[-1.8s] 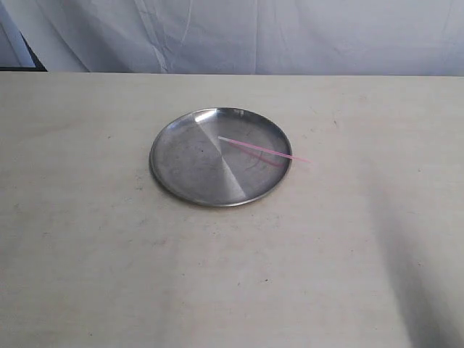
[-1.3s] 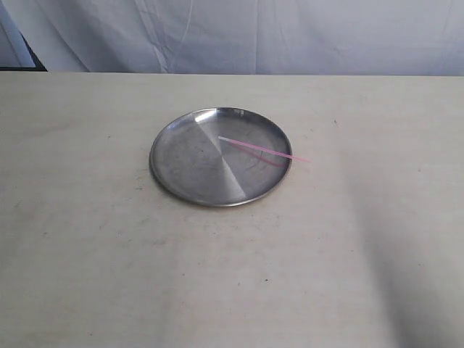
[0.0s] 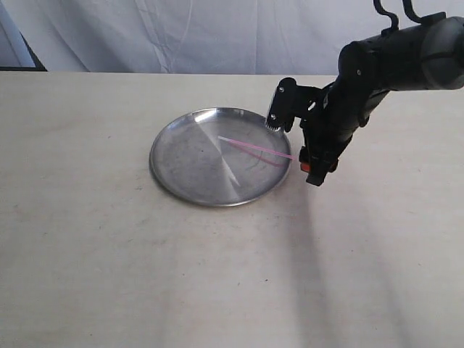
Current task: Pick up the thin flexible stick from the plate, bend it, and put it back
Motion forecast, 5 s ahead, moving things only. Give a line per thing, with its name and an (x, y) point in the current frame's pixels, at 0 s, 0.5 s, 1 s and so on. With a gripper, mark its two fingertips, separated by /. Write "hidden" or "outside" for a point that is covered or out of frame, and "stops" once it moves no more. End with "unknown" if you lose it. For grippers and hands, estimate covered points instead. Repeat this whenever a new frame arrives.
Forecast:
thin pink glow stick: (264, 149) (264, 149) (264, 149) (264, 149) (264, 149) (264, 148) (265, 145) (259, 150) (260, 137) (239, 137) (213, 141)
robot's right gripper: (306, 170)/(313, 140) (308, 160)/(313, 128) (303, 166)/(309, 134) (296, 172)/(302, 142) (295, 173)/(299, 142) (298, 157)/(298, 151) (295, 167)/(298, 139) (295, 163)/(296, 154) (301, 156)/(302, 154) (278, 148)/(280, 146) (246, 188)/(248, 186)

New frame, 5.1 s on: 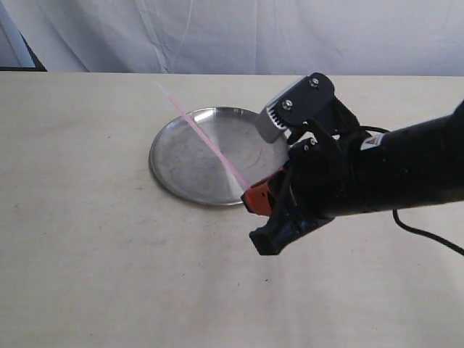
thin pink glow stick: (208, 142) (210, 146) (209, 143) (202, 138) (157, 160) (150, 158) (148, 151) (144, 153) (142, 155) (139, 153) (135, 150)
robot's left gripper: outside outside outside (137, 126)/(147, 97) (134, 119)/(145, 91) (133, 120)/(144, 94) (137, 121)/(146, 100) (138, 120)/(147, 100) (142, 111)/(143, 110) (141, 114)/(142, 112) (142, 116)/(143, 115)
robot's right gripper: (245, 198)/(248, 196) (246, 209)/(249, 206) (247, 206)/(249, 203) (238, 206)/(241, 203) (204, 234)/(207, 231) (187, 234)/(190, 231) (183, 228)/(187, 225) (180, 232)/(183, 229) (179, 234)/(182, 230) (166, 243)/(199, 212) (157, 227)/(164, 221)

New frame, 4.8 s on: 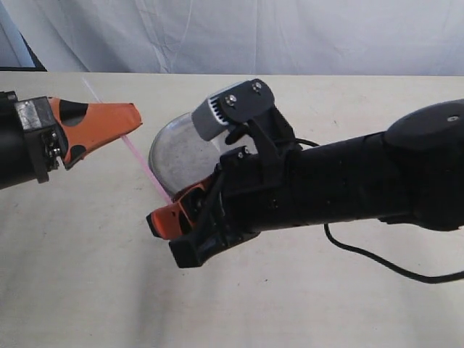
thin pink glow stick: (135, 151) (136, 149) (142, 133) (167, 154) (175, 155) (180, 157) (188, 157) (196, 158) (198, 157) (202, 149) (204, 138)
robot's left gripper: (142, 115)/(143, 114) (140, 111)/(141, 110) (144, 95)/(144, 92) (173, 117)/(174, 115) (178, 120)/(179, 119) (182, 117)/(182, 115) (202, 119)/(203, 117) (212, 123)/(213, 121) (206, 125)/(207, 123) (205, 113)/(205, 110) (214, 104)/(214, 101)
robot's right gripper: (147, 228)/(176, 204) (157, 222)/(158, 220) (172, 206)/(173, 205) (195, 219)/(196, 217) (212, 206)/(212, 203) (213, 203)/(213, 200) (215, 202)/(215, 200) (220, 205)/(220, 202) (227, 191)/(226, 189) (226, 164)/(226, 162) (224, 146)/(223, 144)

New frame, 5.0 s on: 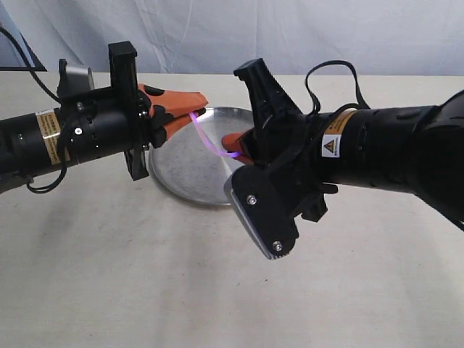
thin pink glow stick: (204, 138) (204, 136) (202, 133) (194, 138) (185, 139) (181, 141) (182, 145) (183, 148) (187, 151) (193, 154) (205, 155)
robot's left gripper: (214, 104)/(214, 101) (214, 112)/(214, 108) (215, 107)/(215, 104) (236, 105)/(236, 103) (232, 108)/(233, 106) (223, 121)/(224, 119) (224, 127)/(224, 126) (221, 130)/(222, 129) (218, 132)/(219, 131) (222, 135)/(223, 134) (230, 136)/(231, 135)
robot's right gripper: (224, 146)/(223, 144) (217, 128)/(216, 126) (219, 128)/(218, 126) (197, 176)/(198, 174) (175, 171)/(176, 169) (166, 170)/(168, 169) (167, 165)/(169, 165) (172, 161)/(174, 162) (194, 173)/(196, 174) (204, 169)/(206, 170) (229, 164)/(231, 165)

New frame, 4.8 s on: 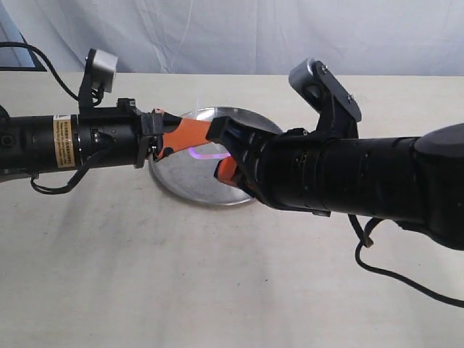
thin pink glow stick: (196, 154) (218, 156) (234, 163) (230, 159) (225, 154) (218, 132) (208, 107) (240, 54) (246, 90) (227, 106) (217, 124)
robot's left gripper: (222, 134)/(223, 134) (242, 138)/(243, 137) (256, 153)/(257, 153) (255, 153)/(255, 153) (242, 147)/(245, 146) (201, 128)/(215, 113) (155, 112)/(168, 91) (155, 112)/(167, 89) (156, 114)/(168, 92) (165, 103)/(166, 101) (145, 107)/(145, 107)
robot's right gripper: (220, 169)/(221, 170) (244, 163)/(245, 164) (254, 165)/(255, 166) (255, 164)/(256, 165) (250, 165)/(251, 166) (240, 170)/(241, 170) (233, 144)/(235, 144) (267, 106)/(268, 106) (280, 129)/(281, 129) (243, 123)/(244, 123) (219, 131)/(221, 131)

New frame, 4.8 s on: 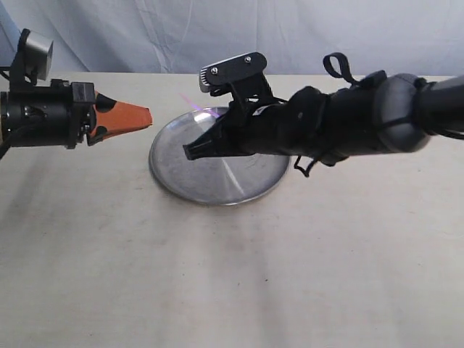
thin pink glow stick: (216, 116) (218, 136) (220, 155) stops
robot's left gripper: (157, 116)/(157, 116) (143, 108)/(143, 108) (143, 112)/(143, 112) (107, 88)/(107, 88) (108, 151)/(108, 151) (112, 160)/(112, 160) (112, 160)/(112, 160) (112, 160)/(112, 160) (112, 160)/(112, 160) (112, 160)/(112, 160) (109, 149)/(109, 149)
robot's right gripper: (215, 131)/(216, 131) (228, 146)/(229, 145) (221, 147)/(244, 140) (246, 124)/(246, 124) (367, 118)/(367, 118) outside outside outside outside outside outside

